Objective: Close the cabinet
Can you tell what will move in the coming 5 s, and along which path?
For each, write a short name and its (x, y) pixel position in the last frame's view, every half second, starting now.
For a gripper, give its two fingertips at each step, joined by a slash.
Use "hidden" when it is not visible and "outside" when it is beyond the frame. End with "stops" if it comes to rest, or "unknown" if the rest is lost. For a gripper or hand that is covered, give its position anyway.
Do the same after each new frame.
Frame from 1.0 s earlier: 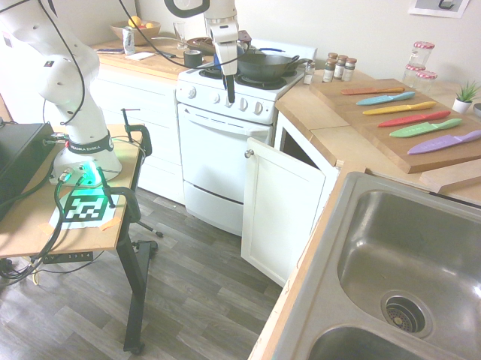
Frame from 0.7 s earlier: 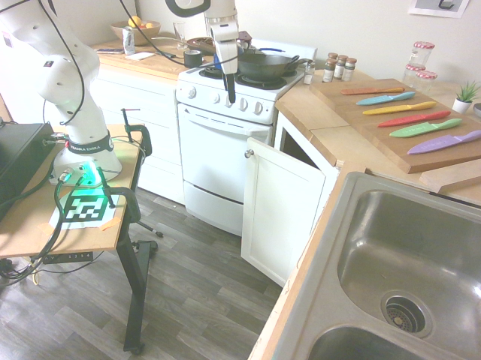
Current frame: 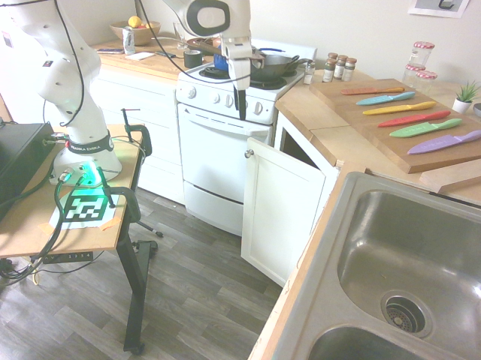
white cabinet door: (277, 214) (277, 214) (277, 214) (277, 214) (277, 214) (277, 214) (277, 214) (279, 214) (285, 210) (291, 206) (296, 202)
gripper: (242, 116)/(239, 108) (250, 136)/(247, 128) (255, 153)/(252, 143) (264, 165)/(259, 155) (268, 166)/(262, 156) (267, 164)/(263, 156) (266, 161)/(263, 156) (267, 157)/(267, 157) (272, 152)/(272, 152) (280, 144)/(280, 144) (286, 138)/(286, 138)

